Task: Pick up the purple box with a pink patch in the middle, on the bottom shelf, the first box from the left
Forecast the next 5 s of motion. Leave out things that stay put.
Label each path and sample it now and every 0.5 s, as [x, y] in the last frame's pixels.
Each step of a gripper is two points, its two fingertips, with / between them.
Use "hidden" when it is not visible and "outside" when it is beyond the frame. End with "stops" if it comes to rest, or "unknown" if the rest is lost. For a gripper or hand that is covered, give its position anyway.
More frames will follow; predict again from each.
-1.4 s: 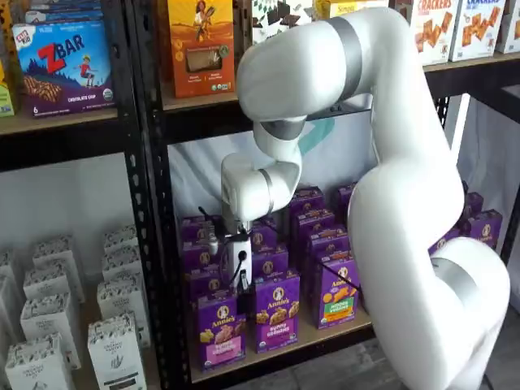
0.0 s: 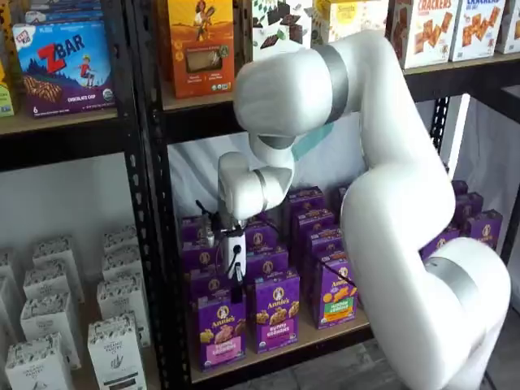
white gripper with black fingers: [236, 303]/[231, 287] [237, 311]/[231, 293] [237, 318]/[231, 300] [237, 320]/[231, 302] [236, 322]/[230, 304] [236, 322]/[230, 304] [236, 323]/[230, 305] [236, 323]/[231, 306] [236, 323]/[231, 309] stops

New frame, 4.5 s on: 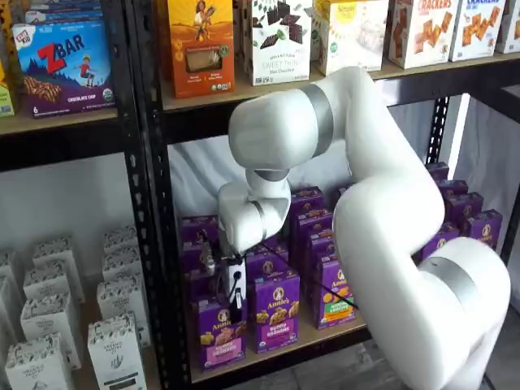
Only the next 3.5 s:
purple box with pink patch: [222, 332] [222, 333] [222, 332] [222, 332] [223, 332] [227, 333] [232, 329] [239, 322]
white gripper with black fingers: [236, 323]/[232, 312] [235, 322]/[232, 313] [235, 320]/[232, 311] [235, 320]/[232, 311] [236, 320]/[234, 311] [240, 318]/[237, 309] [247, 312]/[243, 303] [254, 303]/[250, 294]

